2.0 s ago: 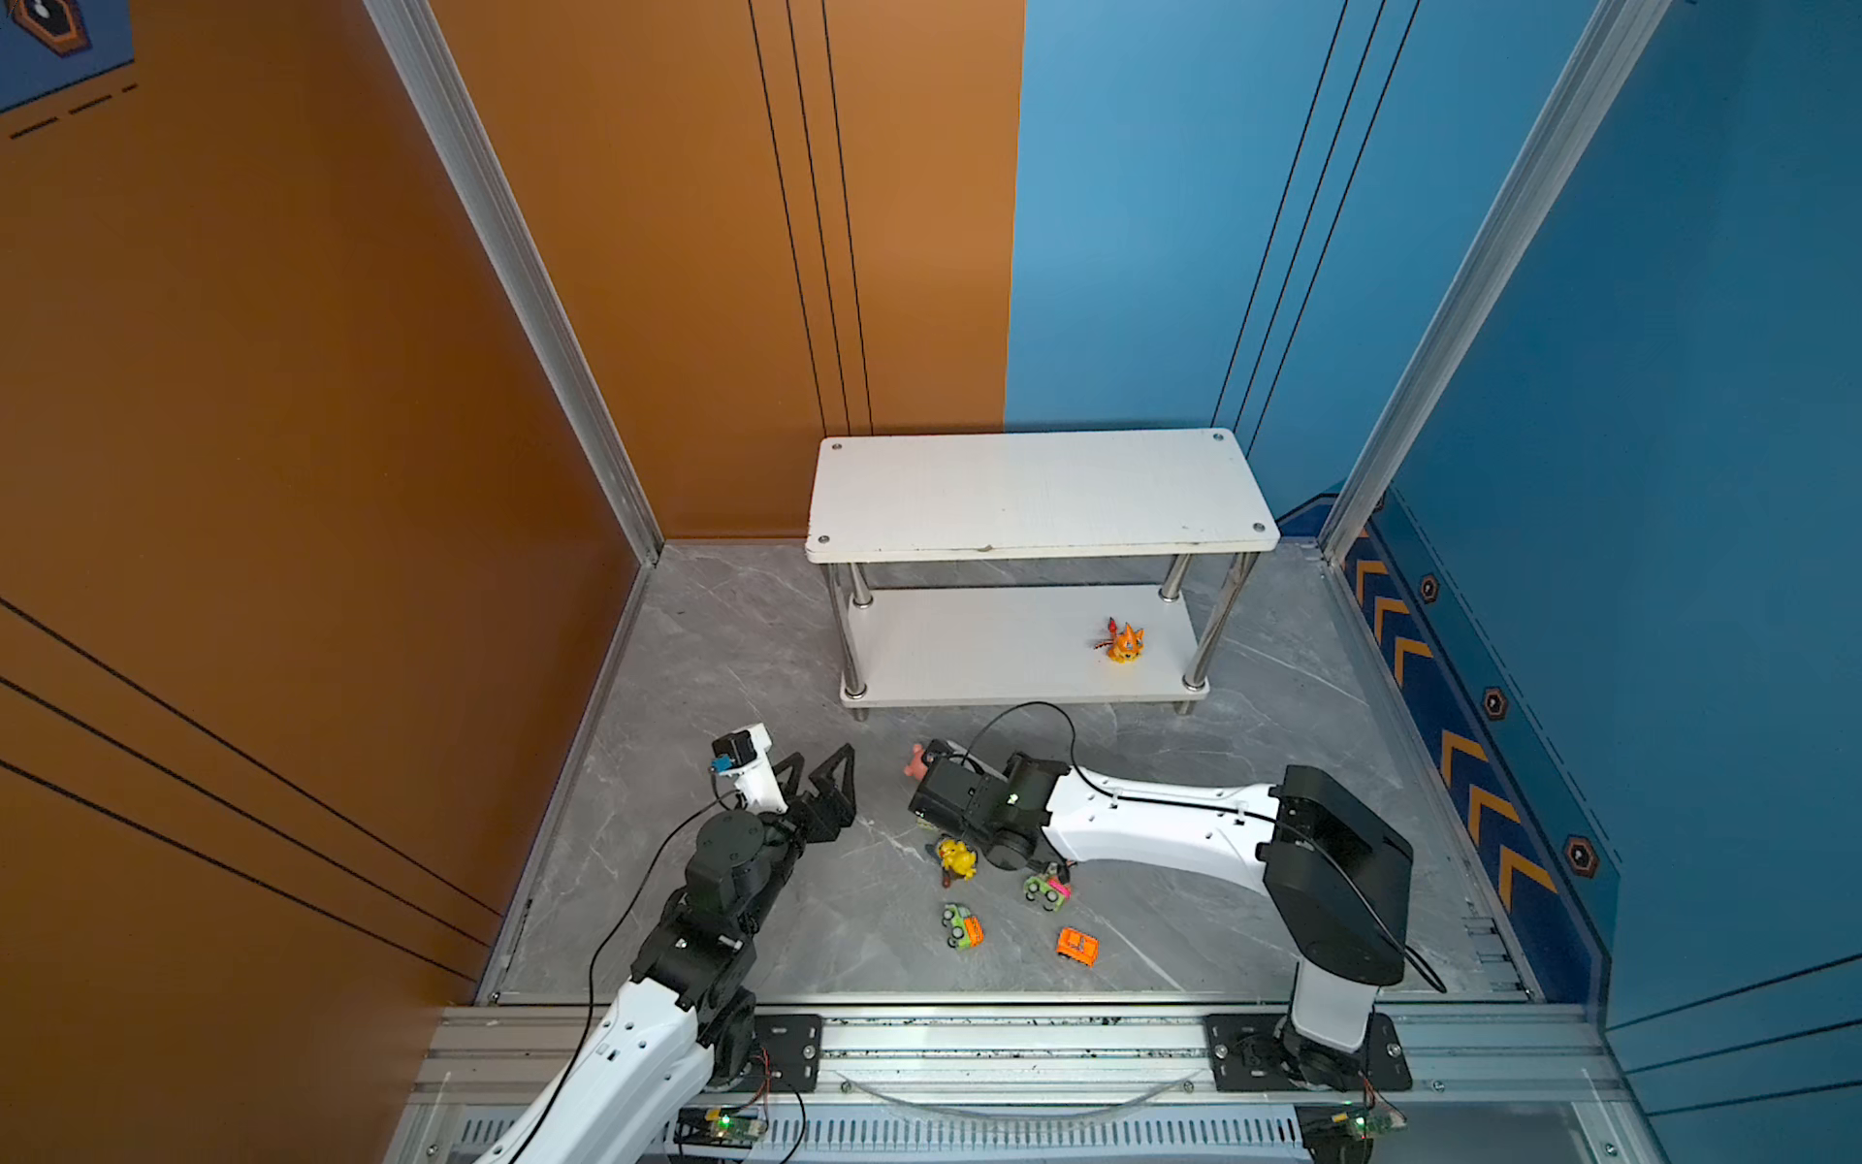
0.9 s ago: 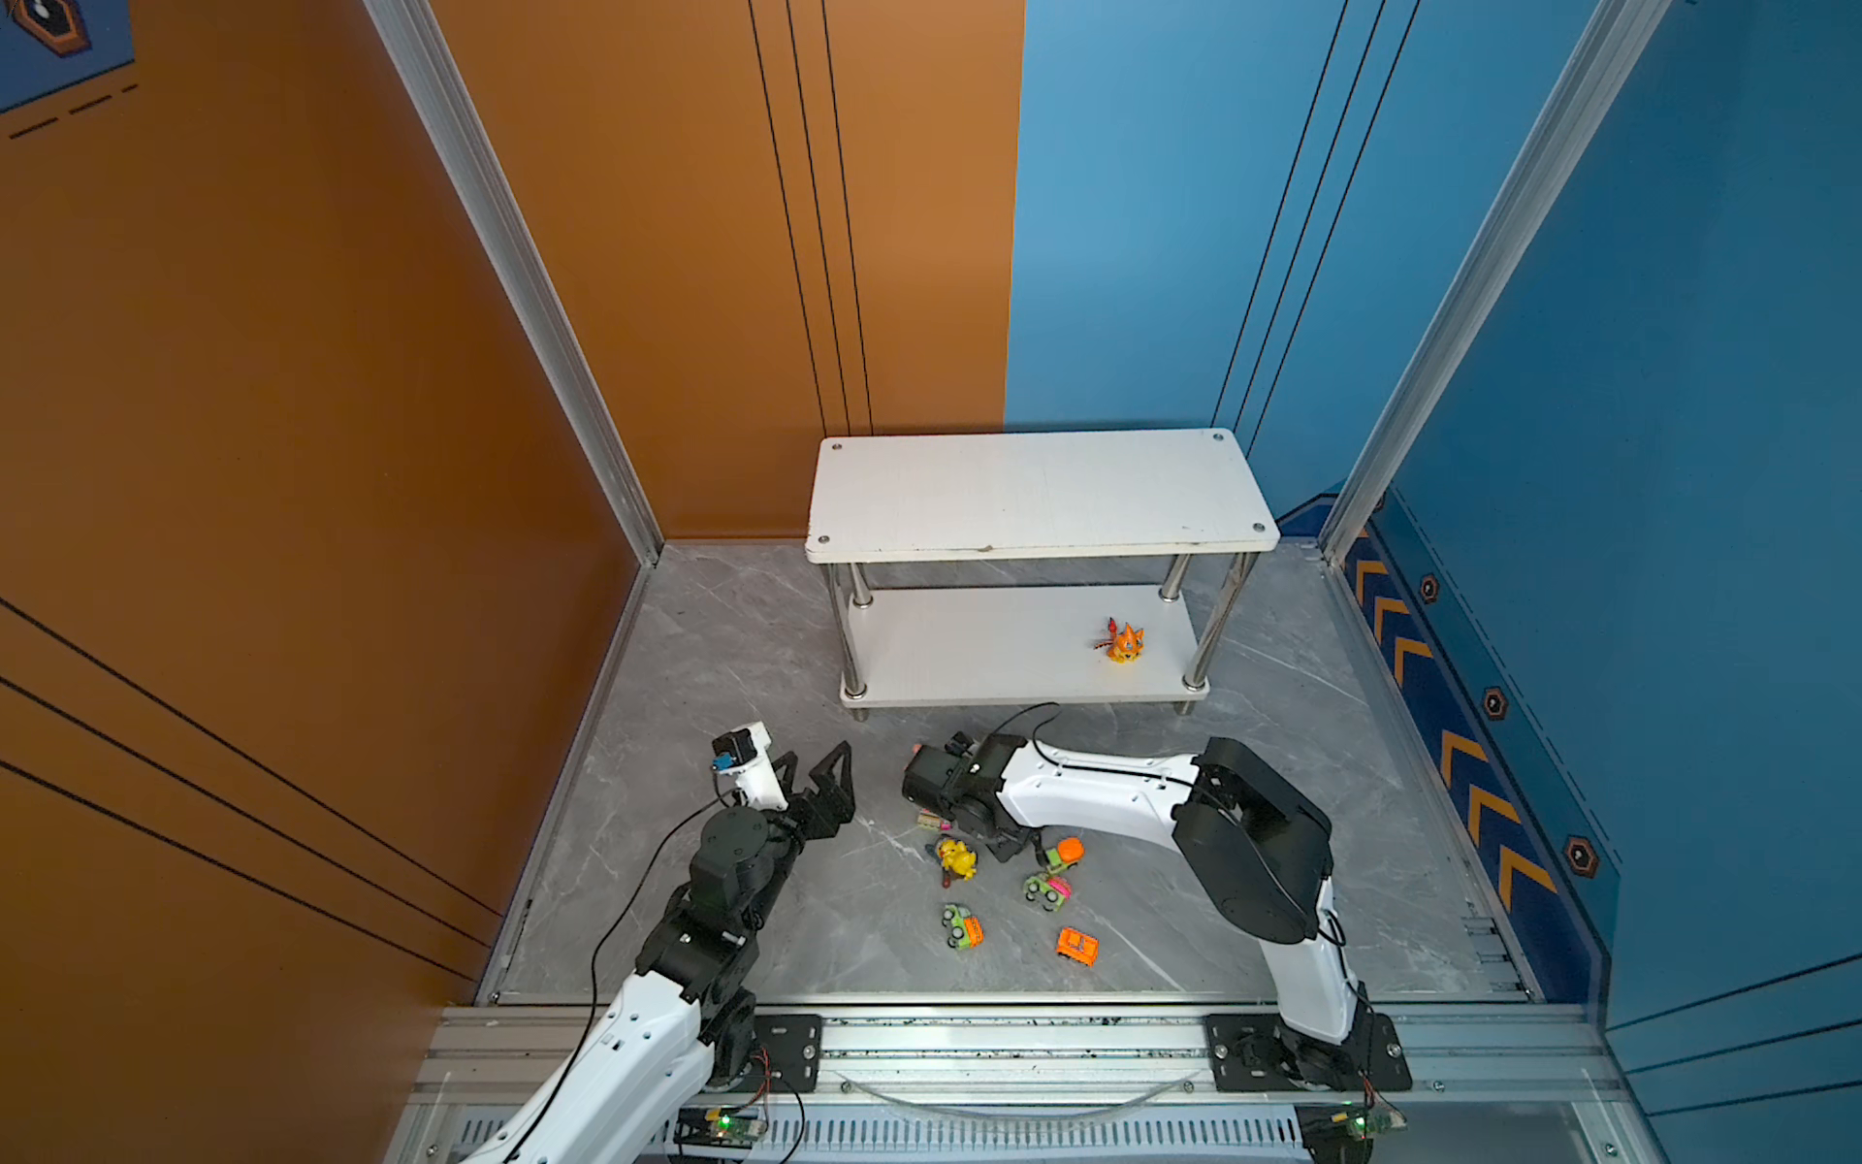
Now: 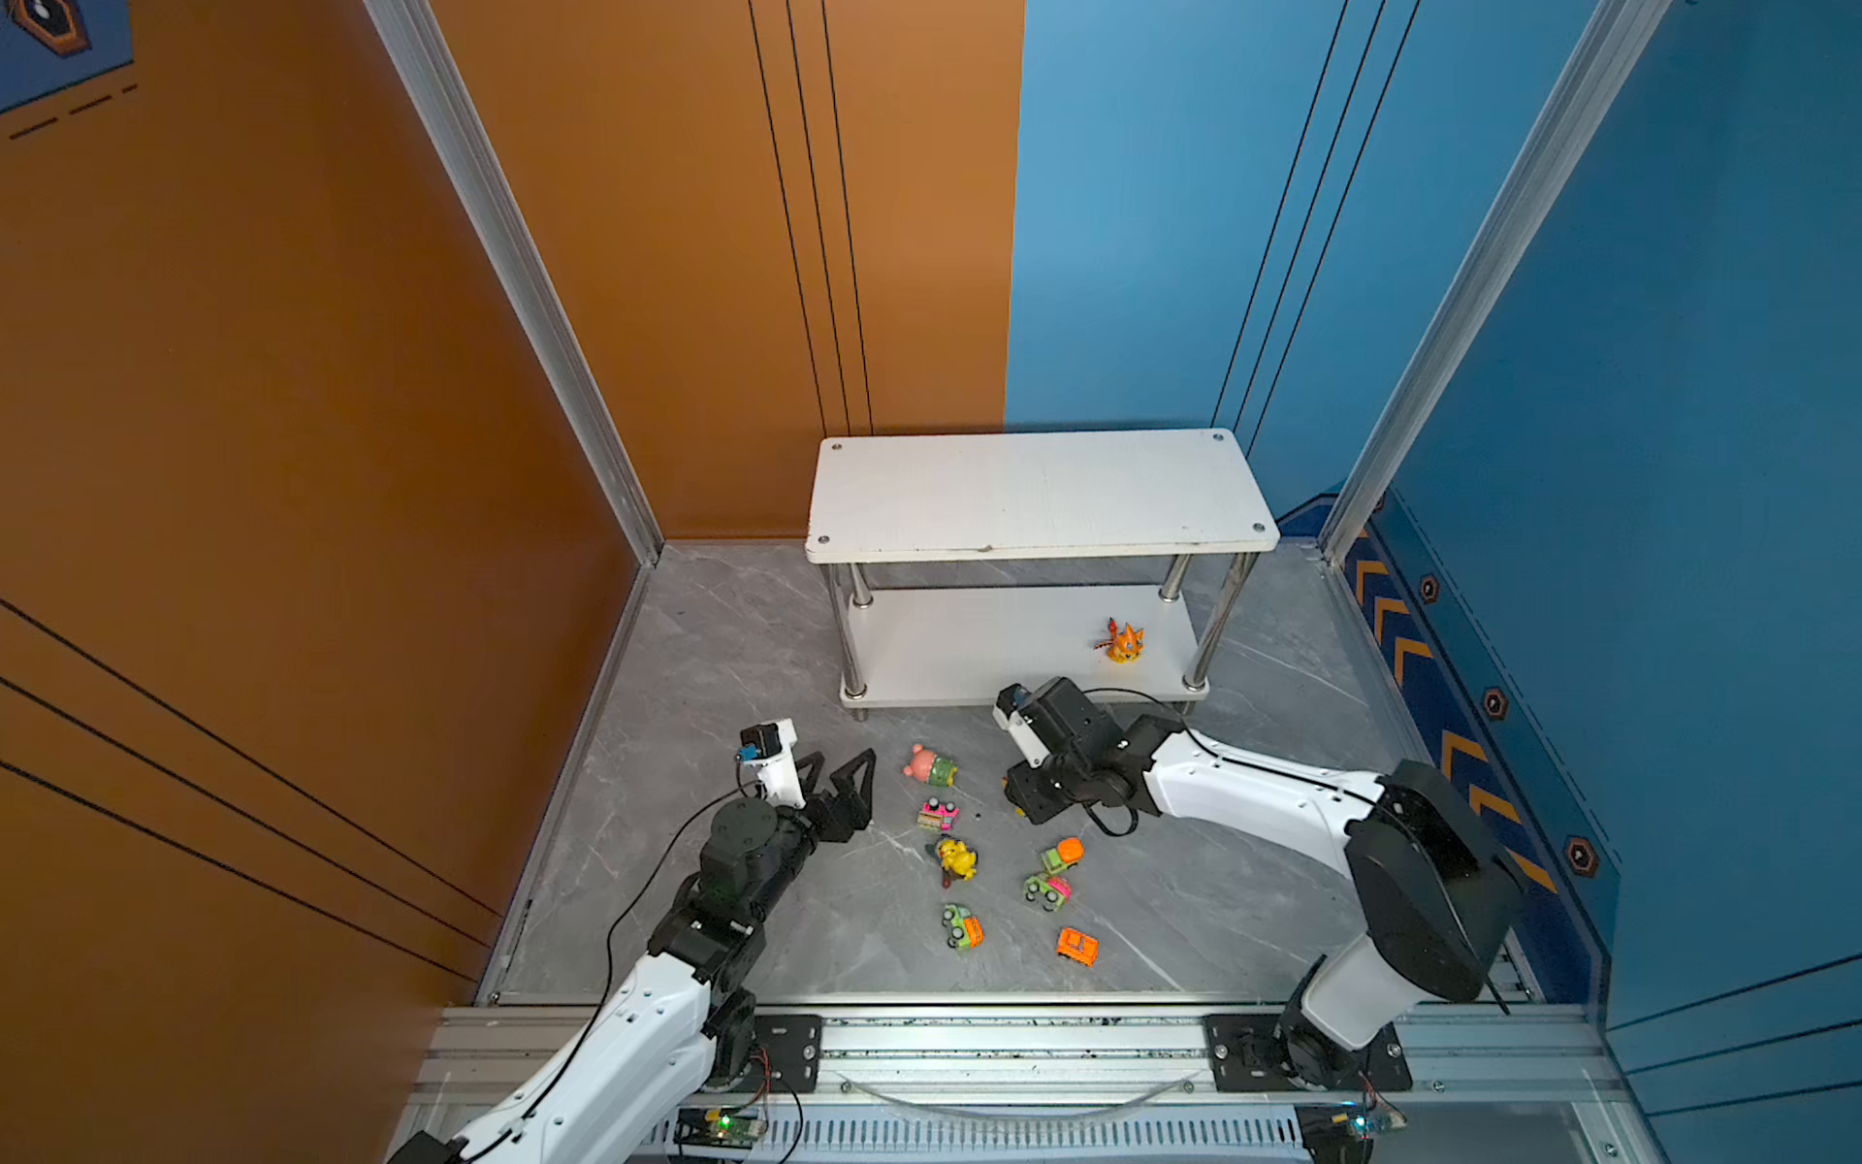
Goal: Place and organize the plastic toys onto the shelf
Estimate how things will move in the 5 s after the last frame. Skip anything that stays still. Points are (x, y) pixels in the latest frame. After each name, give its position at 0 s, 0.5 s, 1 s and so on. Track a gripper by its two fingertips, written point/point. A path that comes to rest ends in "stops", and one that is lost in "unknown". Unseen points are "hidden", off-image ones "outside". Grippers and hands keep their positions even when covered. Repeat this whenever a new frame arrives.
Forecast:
yellow-haired figurine: hidden (980, 754) (979, 755) (983, 757) (981, 739) (963, 765) (961, 731) (959, 697) (965, 679) (1002, 726) (1039, 774)
orange and green toy truck: (1062, 853) (1062, 853) (1062, 853) (1062, 853) (1062, 853) (1062, 853) (1062, 853) (1062, 853) (1089, 862) (1227, 907) (1364, 952)
robot's left gripper: (823, 757)/(872, 755) (916, 753)/(955, 789) (943, 715)/(972, 764) (1003, 712)/(1003, 751) (965, 715)/(958, 776) (971, 723)/(961, 774) (968, 698)/(971, 728) (955, 669)/(967, 686) (955, 671)/(970, 682) (1016, 731)/(1017, 731) (1020, 740)/(1021, 740)
robot's right gripper: (1009, 795)/(1030, 783) (972, 749)/(979, 739) (984, 757)/(980, 742) (982, 760)/(974, 742) (988, 746)/(973, 722) (970, 773)/(953, 747) (957, 725)/(948, 702) (940, 689)/(937, 667) (946, 683)/(947, 662) (1034, 627)/(1054, 614) (1089, 780)/(1142, 775)

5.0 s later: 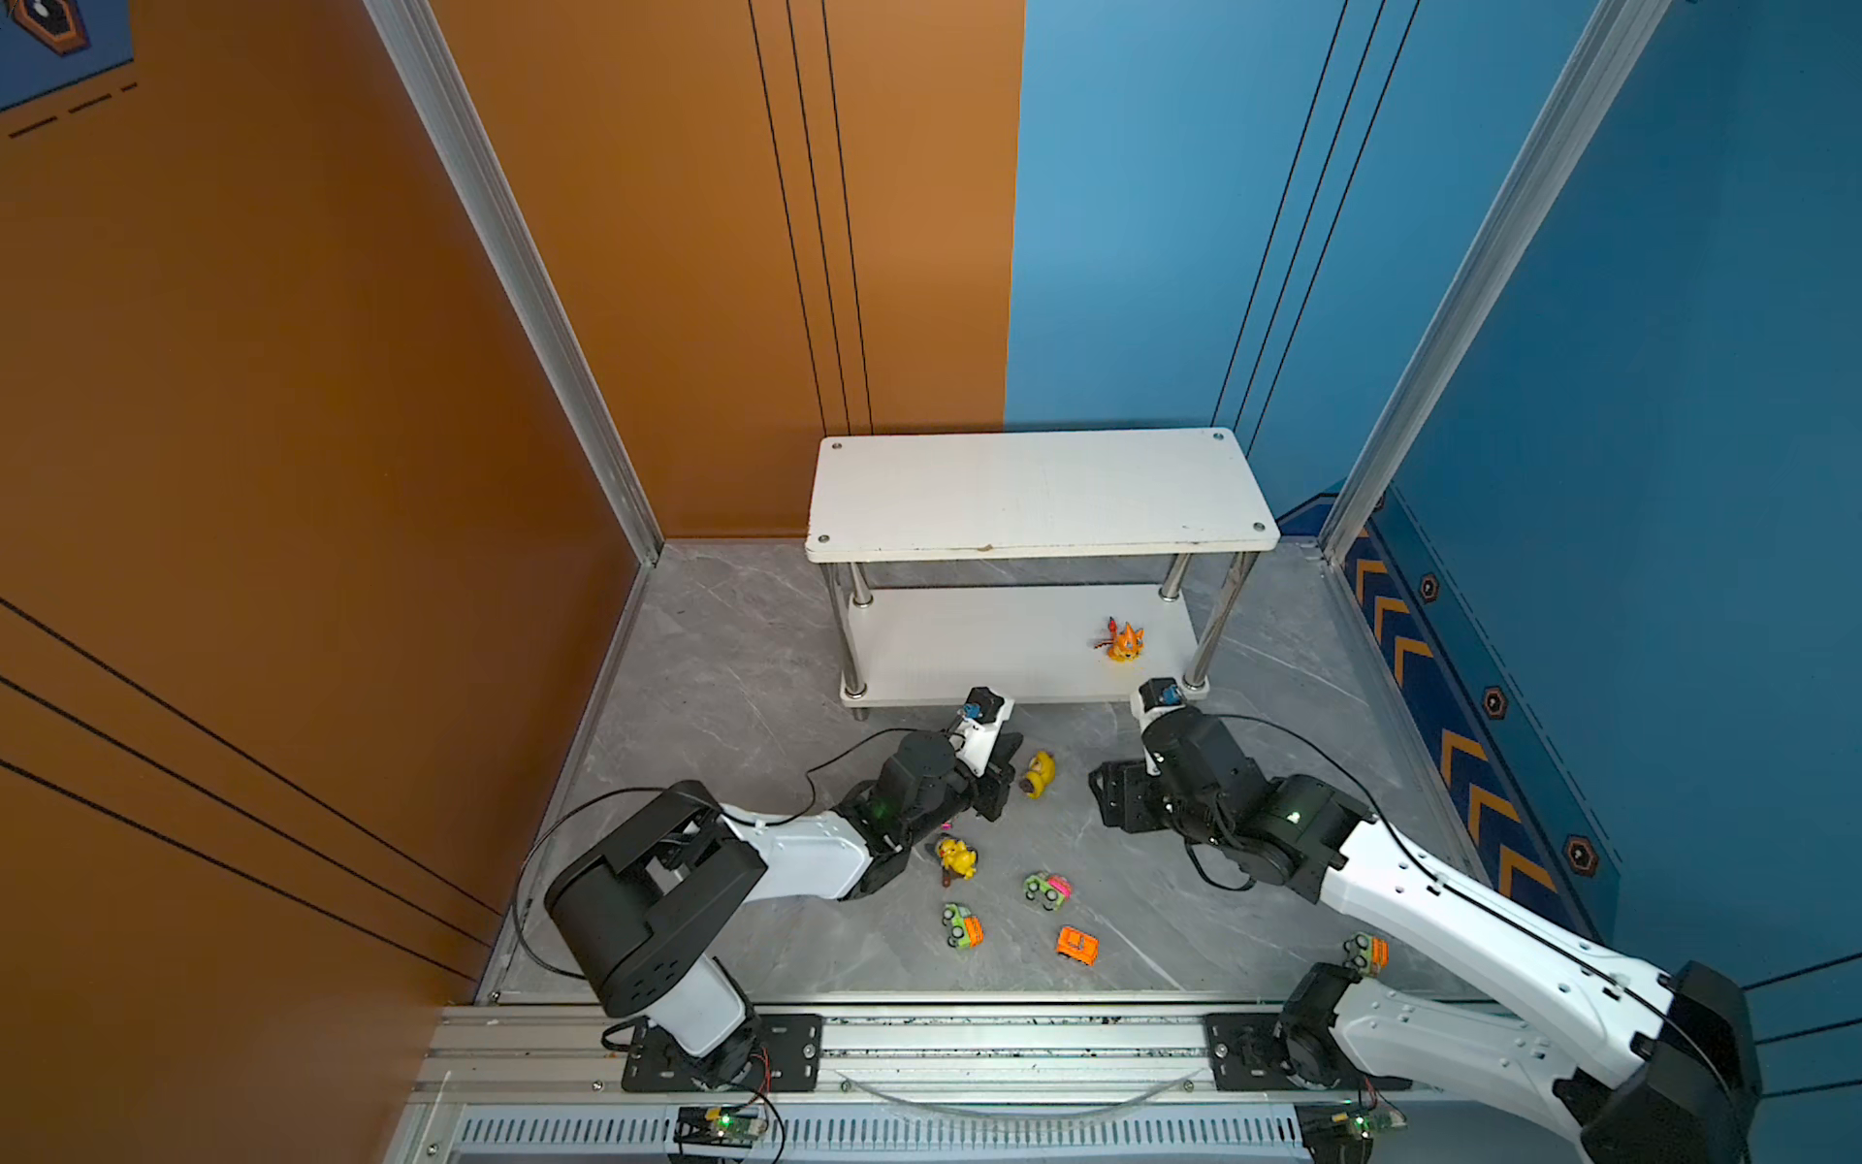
yellow-haired figurine: (1039, 774) (1047, 779) (1055, 785) (1062, 789) (1069, 796) (1078, 814) (1088, 802) (1102, 721) (1089, 662) (1070, 638) (1082, 693)
robot's left gripper: (1021, 740)/(1021, 740) (1024, 725)/(1025, 725) (1028, 737)/(1039, 744) (1050, 751)/(1074, 770) (1071, 776)/(1088, 789) (1072, 805)/(1088, 818) (1077, 811)/(1091, 821) (1102, 698)/(1117, 713) (1091, 637)/(1108, 651) (1062, 622)/(1080, 632) (1095, 701)/(1109, 717)
robot's right gripper: (1089, 780)/(1143, 775) (1107, 811)/(1144, 809) (1069, 783)/(1097, 785) (1143, 756)/(1175, 763) (1165, 760)/(1197, 767) (1162, 773)/(1195, 781) (1163, 771)/(1197, 779) (1160, 775)/(1193, 782) (1155, 771)/(1187, 777) (1146, 770)/(1178, 776) (1110, 689)/(1155, 696)

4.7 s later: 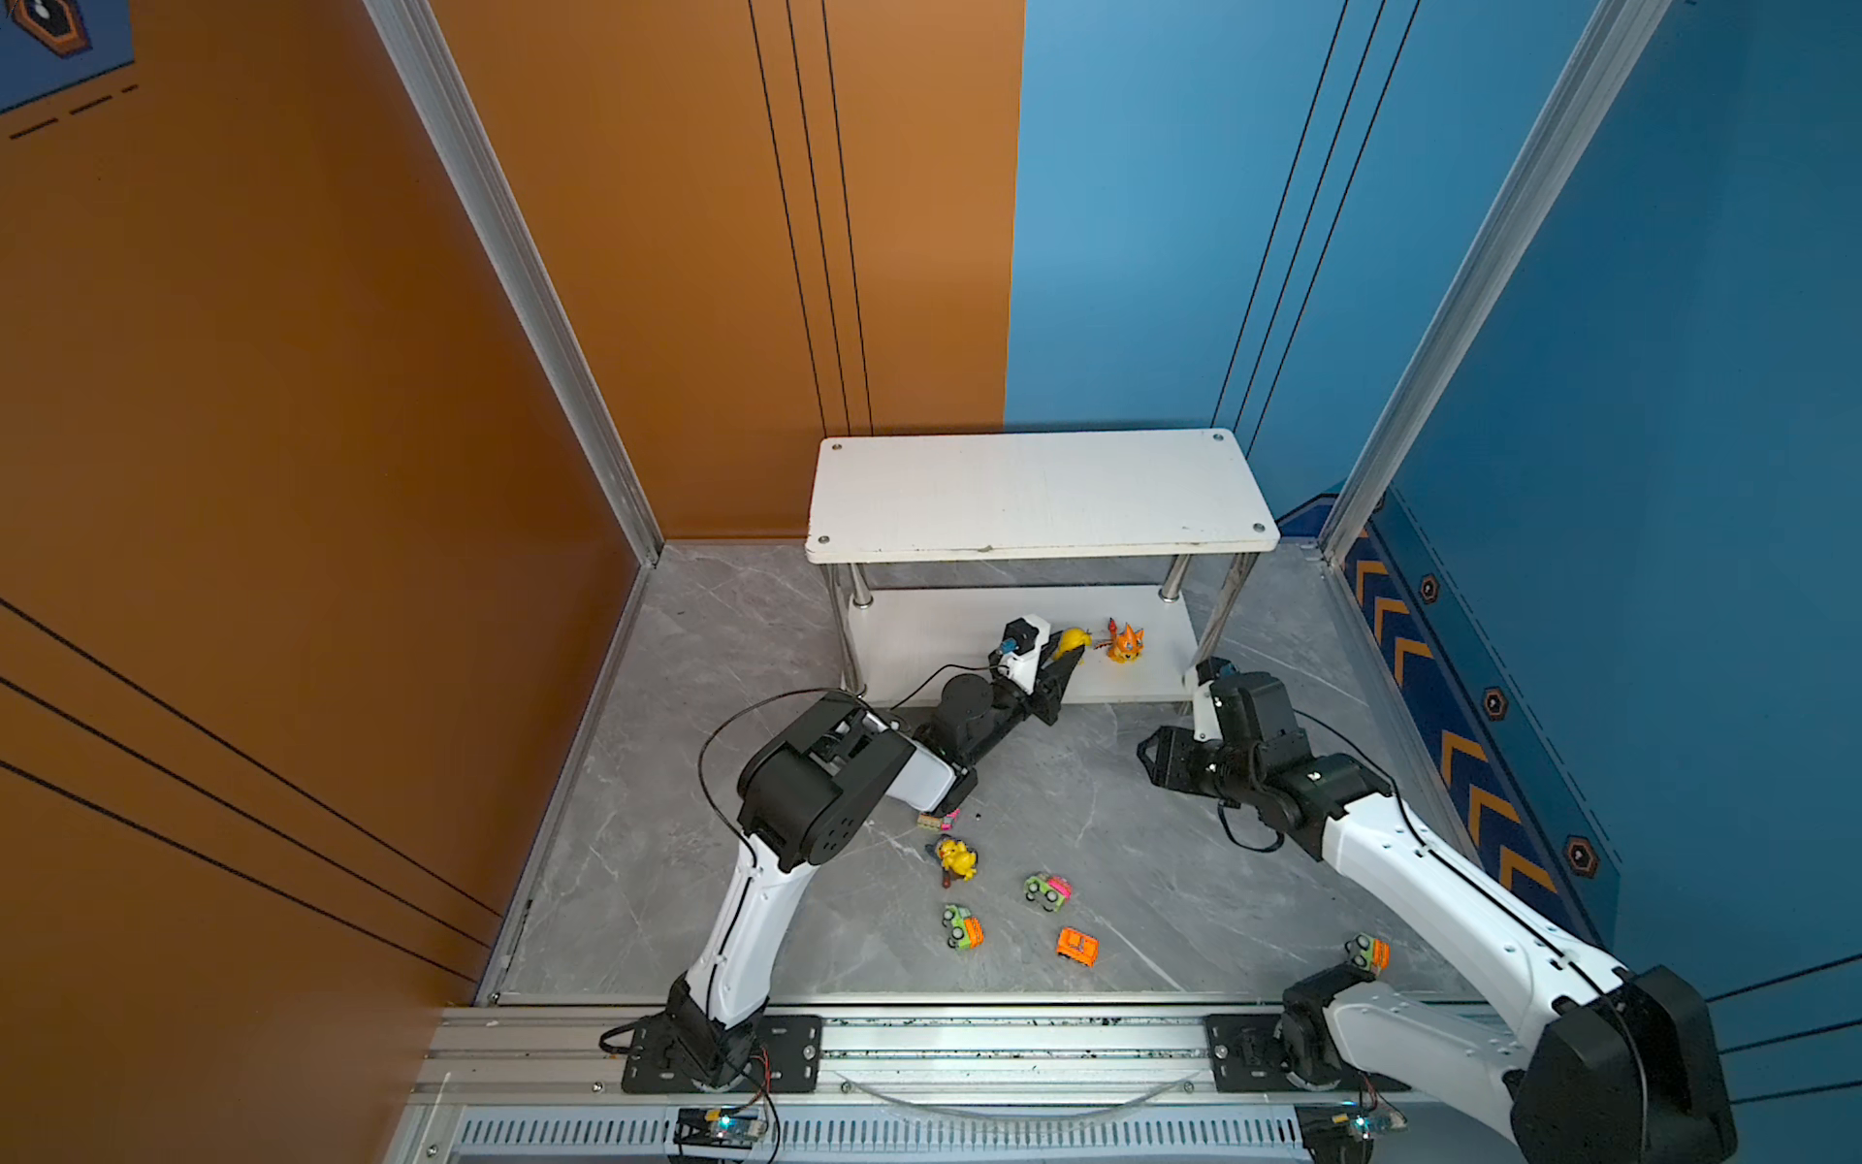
yellow-haired figurine: (1068, 643) (1092, 726) (1106, 737) (1106, 737) (1111, 730) (1106, 722) (1079, 707) hidden hidden hidden hidden
robot's left gripper: (1068, 637)/(1084, 648) (1110, 720)/(1124, 739) (1111, 724)/(1124, 744) (1113, 725)/(1126, 745) (1113, 722)/(1125, 742) (1114, 714)/(1128, 734) (1068, 699)/(1115, 762) (976, 715)/(1035, 774) (949, 724)/(1012, 787) (938, 738)/(998, 801) (938, 740)/(998, 804)
robot's right gripper: (1139, 750)/(1171, 757) (1086, 686)/(1131, 691) (1115, 705)/(1163, 714) (1101, 726)/(1140, 735) (1100, 724)/(1125, 732) (1105, 716)/(1127, 723) (1085, 696)/(1110, 697) (1054, 682)/(1079, 680) (1046, 651)/(1070, 653) stops

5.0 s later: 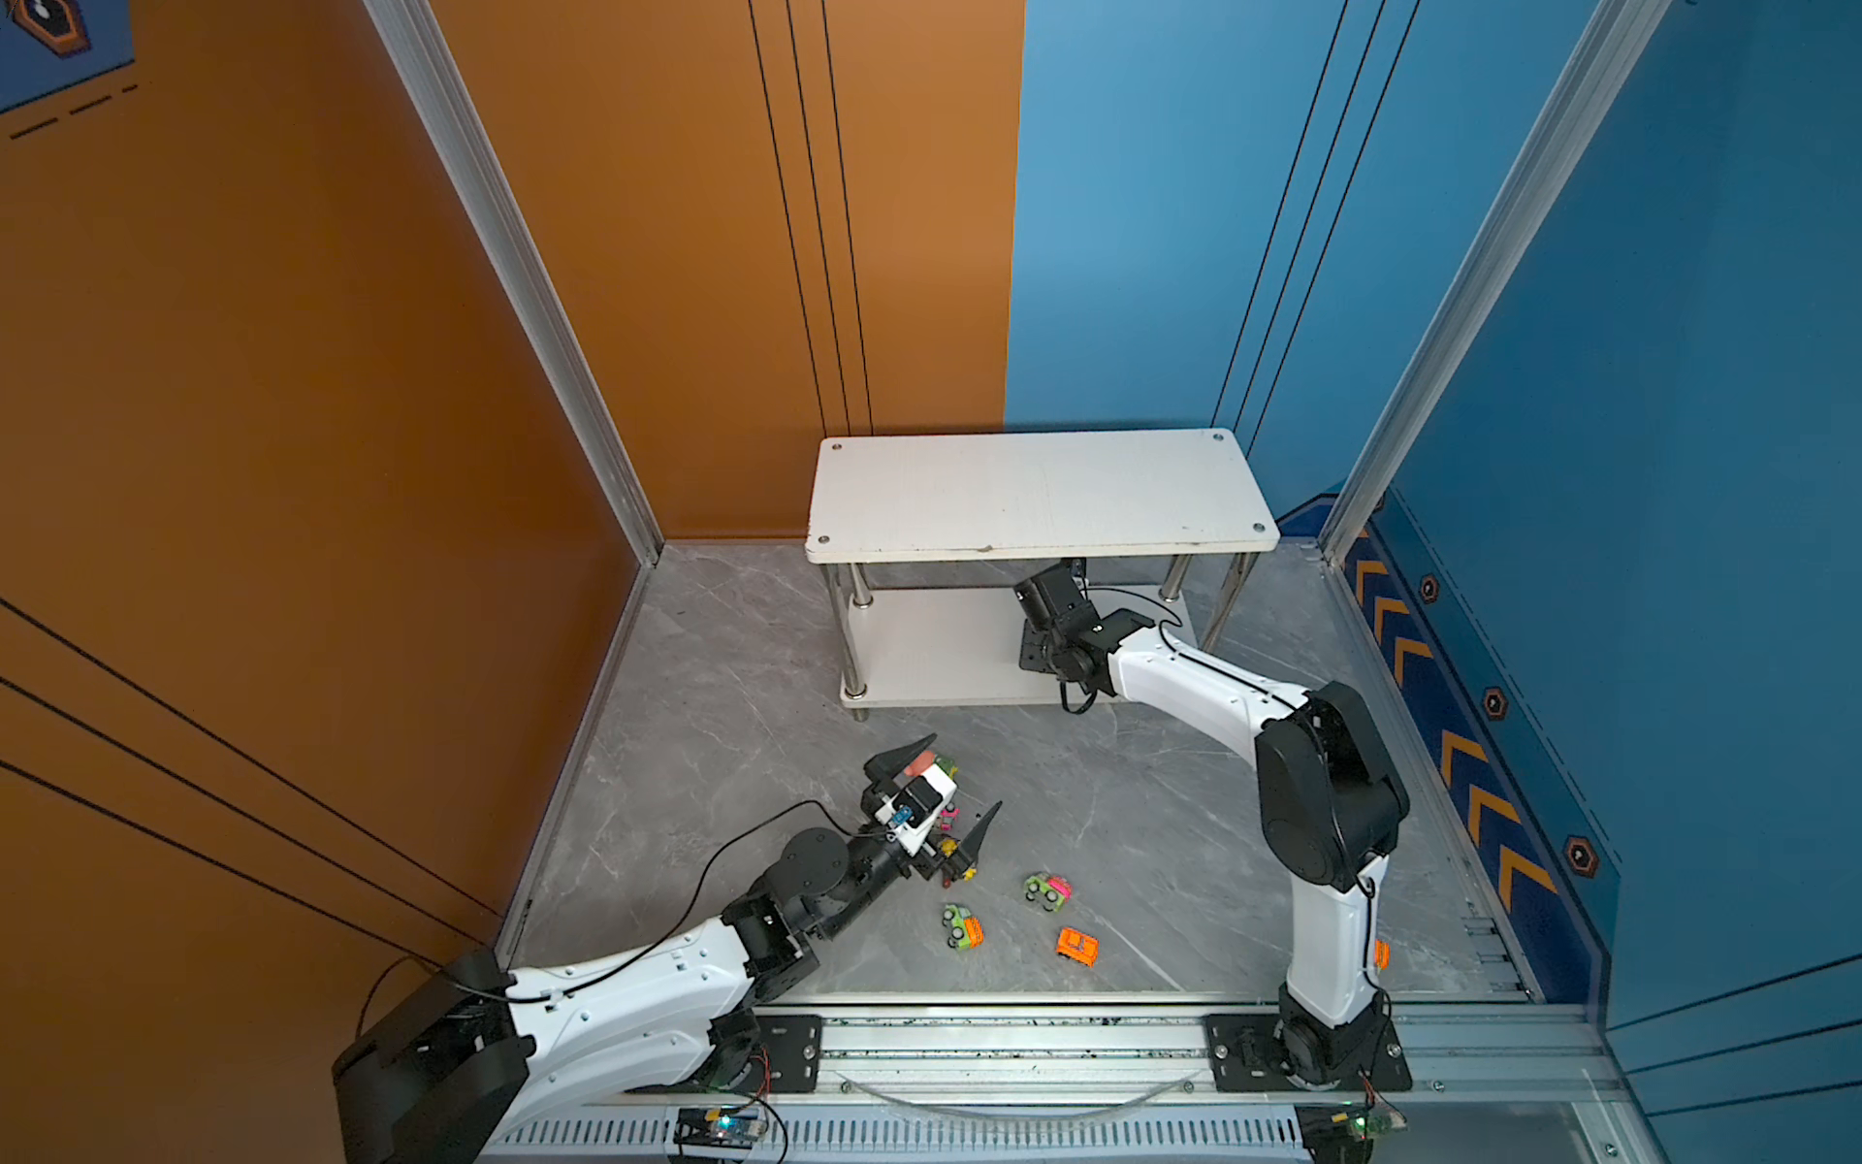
robot's left gripper: (938, 740)/(998, 804) (922, 738)/(986, 801) (869, 741)/(938, 798) (920, 755)/(970, 784) (834, 806)/(875, 809) (830, 839)/(884, 830) (881, 865)/(946, 859) (902, 859)/(966, 855) (906, 852)/(970, 848) (817, 813)/(877, 792) (807, 826)/(865, 802)
robot's right gripper: (1038, 640)/(1067, 645) (1032, 636)/(1070, 641) (1075, 719)/(1128, 721) (1153, 810)/(1211, 817) (965, 836)/(966, 835) (954, 855)/(955, 854) (976, 880)/(977, 879) (1024, 842)/(1032, 838) (1022, 822)/(1043, 814) (926, 784)/(962, 763) (915, 792)/(941, 768)

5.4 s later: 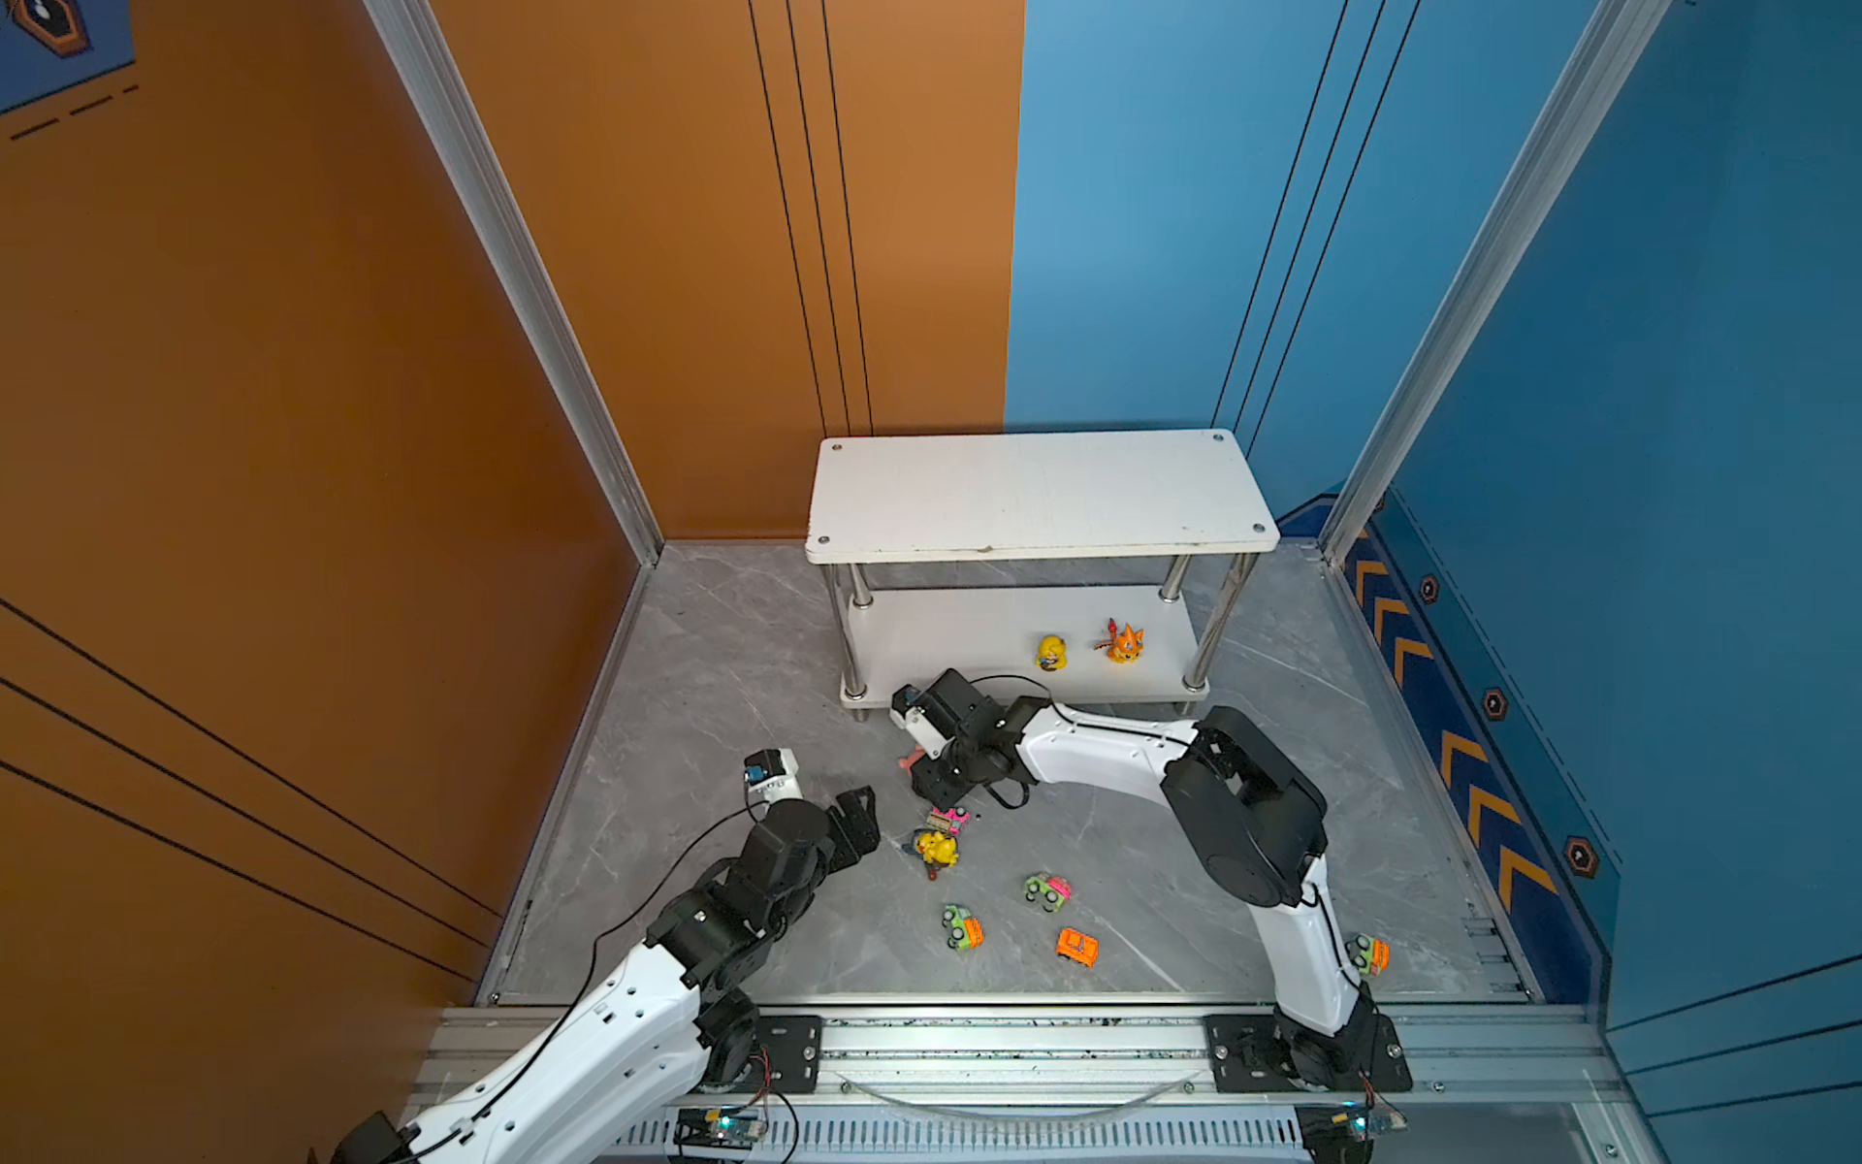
pink bear toy with green base: (922, 765) (928, 733) (940, 736) (937, 751) (933, 749) (935, 744) (942, 737) (949, 730) (955, 723) (982, 701) (988, 697)
robot's left gripper: (815, 815)/(870, 793) (858, 756)/(906, 748) (892, 717)/(918, 721) (914, 714)/(931, 720) (947, 714)/(955, 718) (949, 701)/(969, 710) (955, 705)/(980, 712) (947, 695)/(972, 697) (944, 693)/(969, 692) (927, 700)/(960, 695) (965, 707)/(979, 721)
robot's right gripper: (918, 786)/(938, 769) (917, 756)/(926, 748) (925, 763)/(926, 754) (920, 777)/(921, 768) (923, 783)/(922, 773) (928, 778)/(951, 743) (944, 783)/(980, 742) (938, 767)/(965, 738) (940, 762)/(959, 742) (980, 727)/(994, 717) (988, 721)/(994, 711)

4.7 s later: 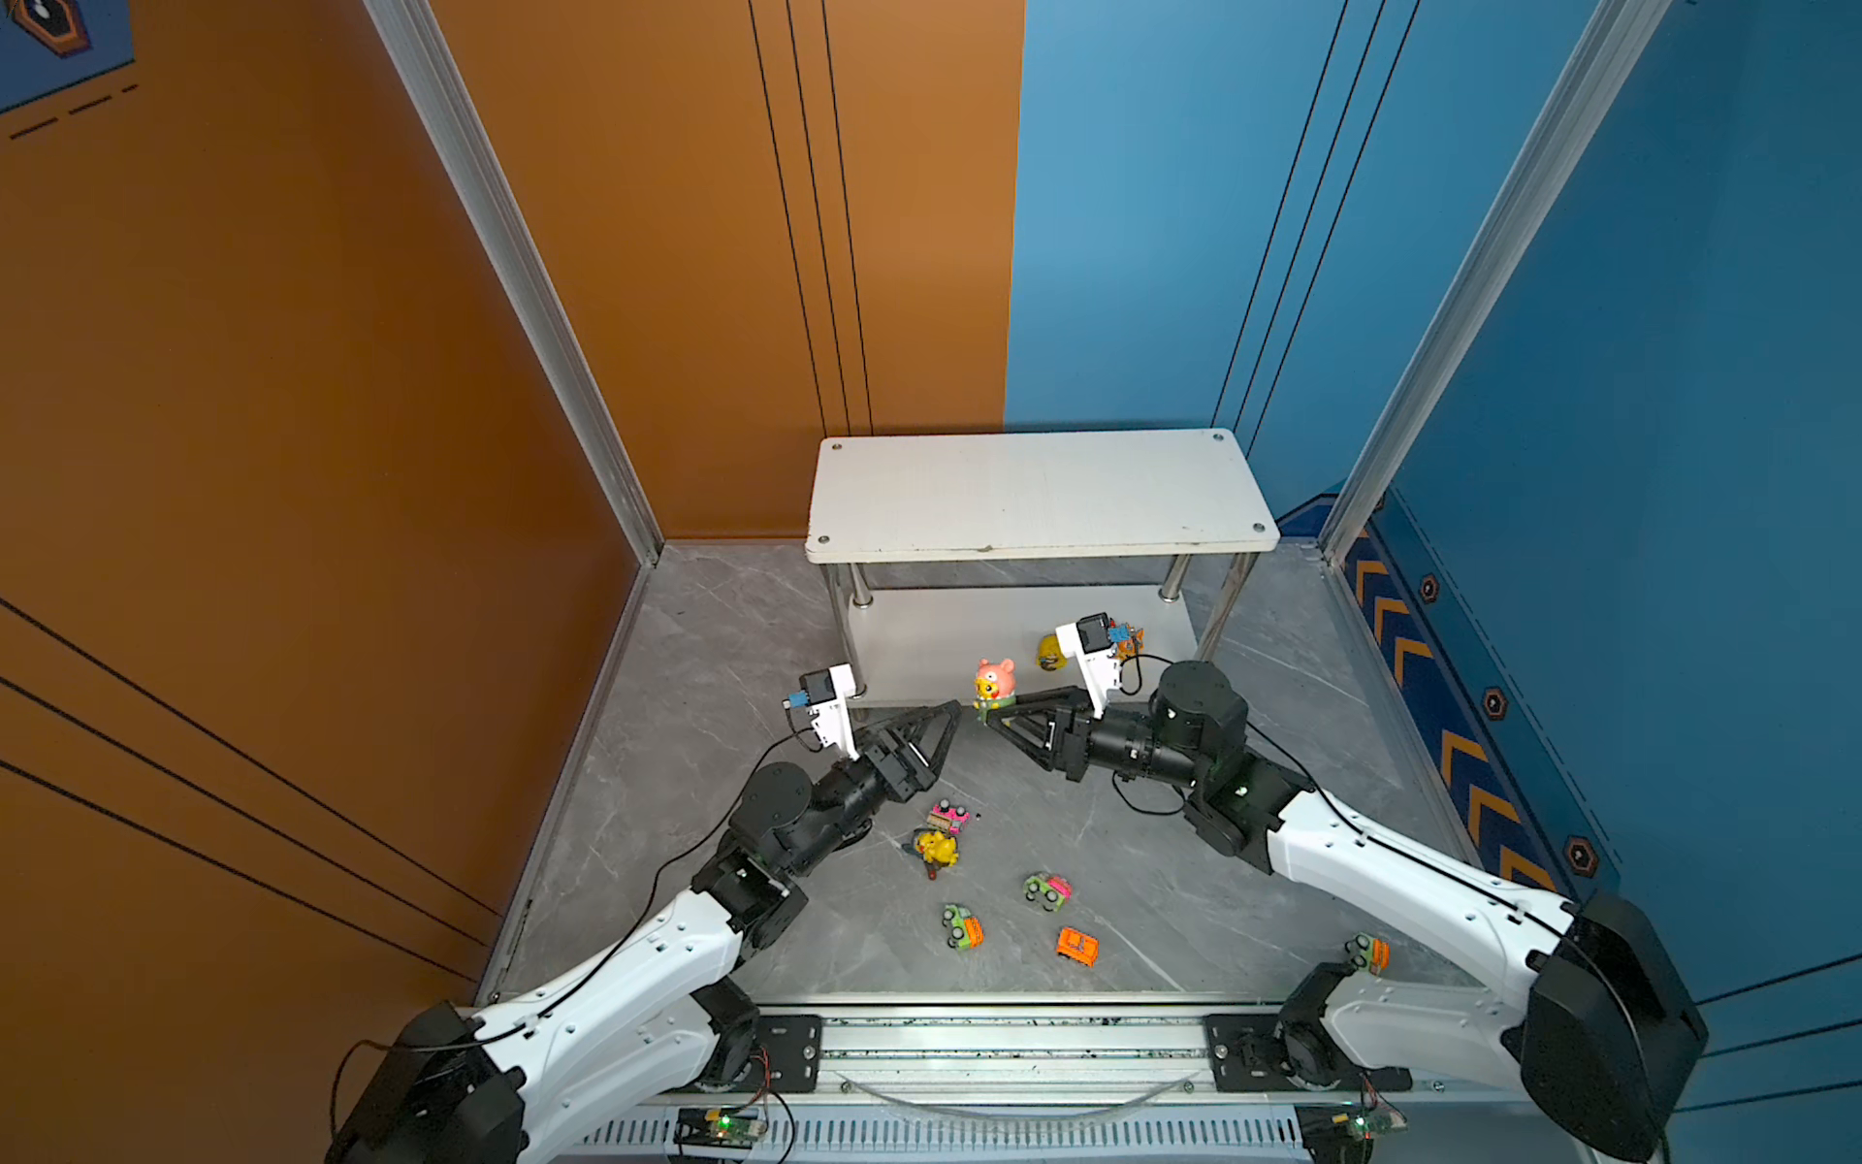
pink bear toy with green base: (995, 690) (983, 702) (975, 709) (969, 722) (960, 755) (976, 775) (992, 794) (992, 783) (998, 768) hidden hidden
robot's left gripper: (930, 711)/(959, 708) (994, 709)/(999, 726) (1001, 708)/(997, 734) (992, 711)/(991, 727) (969, 721)/(983, 743) (985, 738)/(1006, 765) (1003, 765)/(1024, 802) (997, 757)/(1018, 793) (993, 744)/(1015, 778) (999, 753)/(1019, 788) (975, 710)/(1017, 762)
robot's right gripper: (989, 717)/(1000, 707) (978, 737)/(982, 726) (978, 744)/(978, 730) (973, 750)/(974, 735) (984, 799)/(993, 777) (1007, 765)/(1034, 741) (984, 759)/(1040, 718) (980, 771)/(1039, 737) (963, 770)/(1013, 750) (971, 773)/(996, 762) (955, 740)/(982, 727)

